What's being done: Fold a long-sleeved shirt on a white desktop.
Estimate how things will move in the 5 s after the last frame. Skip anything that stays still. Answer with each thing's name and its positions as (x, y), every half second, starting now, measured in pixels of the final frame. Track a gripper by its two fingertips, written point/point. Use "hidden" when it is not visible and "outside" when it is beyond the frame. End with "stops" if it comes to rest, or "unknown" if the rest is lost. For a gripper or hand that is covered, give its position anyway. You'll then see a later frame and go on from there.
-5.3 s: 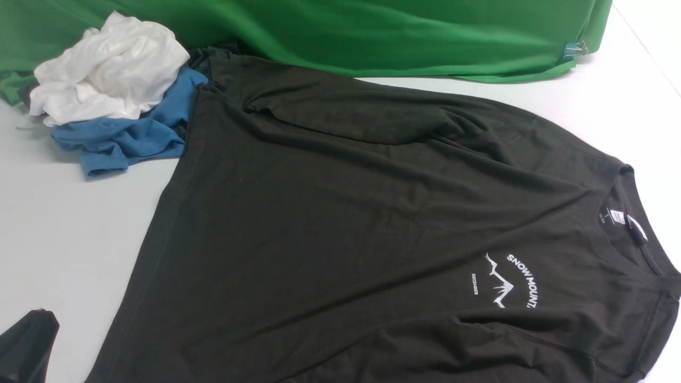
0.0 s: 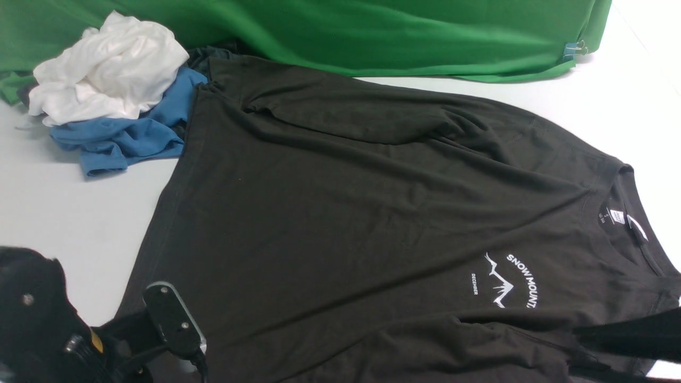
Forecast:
black long-sleeved shirt: (383, 251) (381, 248) (379, 245) (378, 242) (376, 239) (374, 236) (372, 233) (370, 230) (368, 227) stops
robot's left gripper: outside outside outside (140, 357)/(141, 360) (157, 270)/(159, 273) (184, 209)/(186, 212) (187, 166)/(189, 168) (191, 228)/(192, 230) (165, 190)/(191, 213) (183, 298)/(187, 316) (190, 281)/(195, 307)
robot's right gripper: (586, 373)/(589, 342) (585, 369)/(588, 334) (587, 375)/(589, 340) (574, 327)/(580, 293) (571, 313)/(579, 277) (570, 308)/(579, 274) (568, 265)/(580, 233) (568, 283)/(579, 253) (568, 292)/(579, 261) (569, 302)/(580, 269) (569, 302)/(580, 269)

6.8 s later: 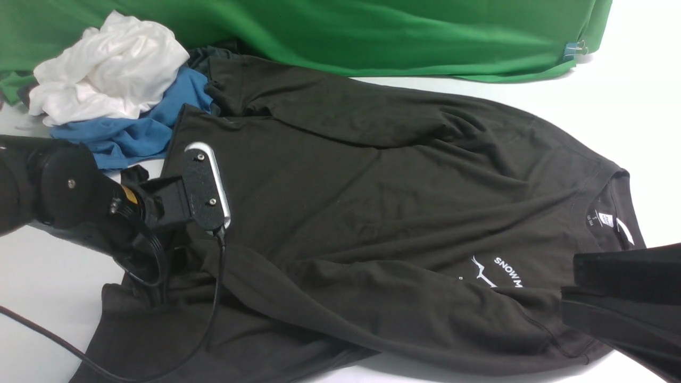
black long-sleeved shirt: (354, 233) (354, 233) (354, 233) (354, 233) (354, 233) (353, 234) (353, 235) (353, 235) (353, 236) (349, 252) (346, 262)
robot's left gripper: (179, 262)/(184, 286) (178, 285)/(182, 307) (182, 297)/(184, 310) (180, 279)/(181, 284) (119, 309)/(119, 315) (107, 328)/(107, 343) (149, 335)/(151, 380) outside outside outside outside
robot's right gripper: (569, 307)/(580, 275) (569, 307)/(580, 275) (569, 307)/(580, 275) (569, 307)/(580, 275) (569, 305)/(580, 272) (569, 305)/(580, 271) (569, 305)/(580, 271) (560, 281)/(572, 248) (510, 304)/(522, 274) stops

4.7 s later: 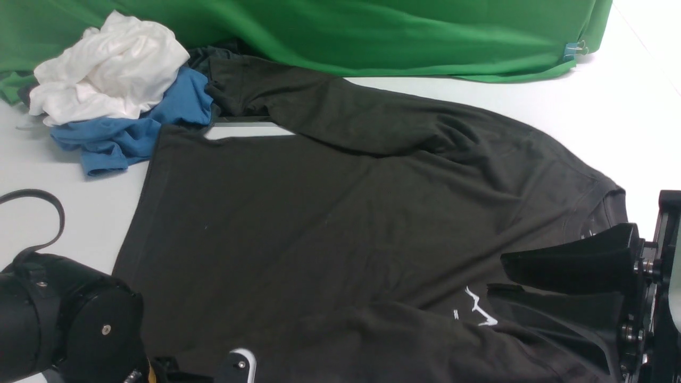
robot's left gripper: outside outside outside (130, 361)/outside outside (139, 346)/(139, 349) (149, 276)/(150, 278) (162, 262)/(163, 264) (178, 213)/(178, 214) (182, 218)/(187, 225) (151, 216)/(180, 238)
robot's right gripper: (507, 307)/(519, 277) (508, 309)/(519, 279) (508, 309)/(519, 279) (508, 311)/(519, 281) (508, 311)/(519, 281) (508, 311)/(519, 281) (508, 311)/(519, 281) (508, 311)/(519, 281) (508, 311)/(520, 282) (508, 310)/(520, 282) (511, 322)/(523, 294)

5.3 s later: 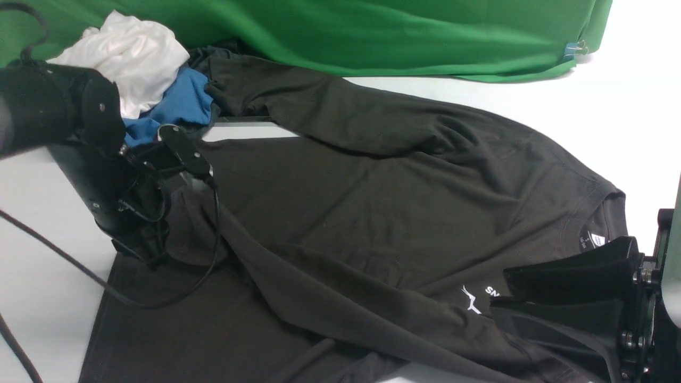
robot's left gripper: (149, 269)/(154, 277) (165, 236)/(170, 269) (164, 252)/(165, 264) (173, 264)/(171, 291) (171, 276)/(171, 279) (137, 272)/(136, 276) (106, 299)/(106, 302) (93, 333)/(92, 337) (91, 338)/(87, 376) (134, 255)/(139, 259) (98, 313)/(99, 314)
robot's right gripper: (510, 320)/(522, 292) (511, 321)/(522, 293) (510, 321)/(522, 292) (510, 317)/(521, 289) (510, 317)/(521, 289) (510, 317)/(521, 288) (510, 320)/(522, 291) (510, 321)/(521, 292) (461, 367)/(480, 314) (377, 288)/(392, 247) (330, 286)/(344, 255)

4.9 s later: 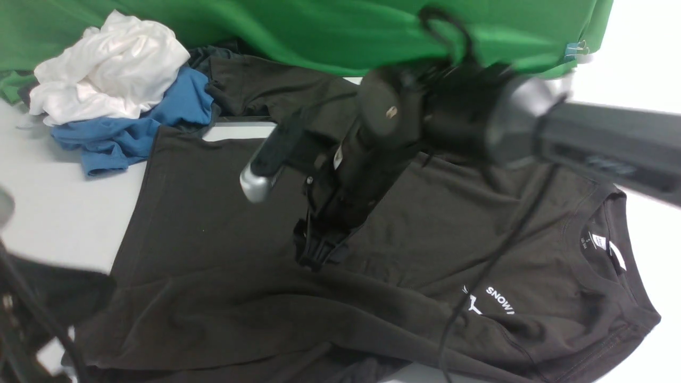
black long-sleeved shirt: (349, 253) (349, 253) (350, 253) (355, 250) (355, 246) (355, 246) (355, 246) (358, 250) (362, 256) (365, 262) (365, 262)
robot's left gripper: (97, 292)/(98, 293) (107, 327)/(108, 329) (109, 323)/(111, 325) (109, 323)/(111, 325) (109, 322)/(111, 324) (107, 326)/(109, 327) (97, 328)/(99, 330) (107, 341)/(108, 343) (106, 341)/(107, 343) (105, 359)/(106, 361) (163, 299)/(165, 300)
robot's right gripper: (326, 279)/(342, 248) (339, 296)/(346, 277) (347, 295)/(349, 288) (360, 271)/(361, 269) (365, 243)/(367, 239) (385, 270)/(397, 236) (408, 381)/(389, 337) outside/(419, 375) outside (456, 376)/(460, 349) (531, 180)/(545, 177)

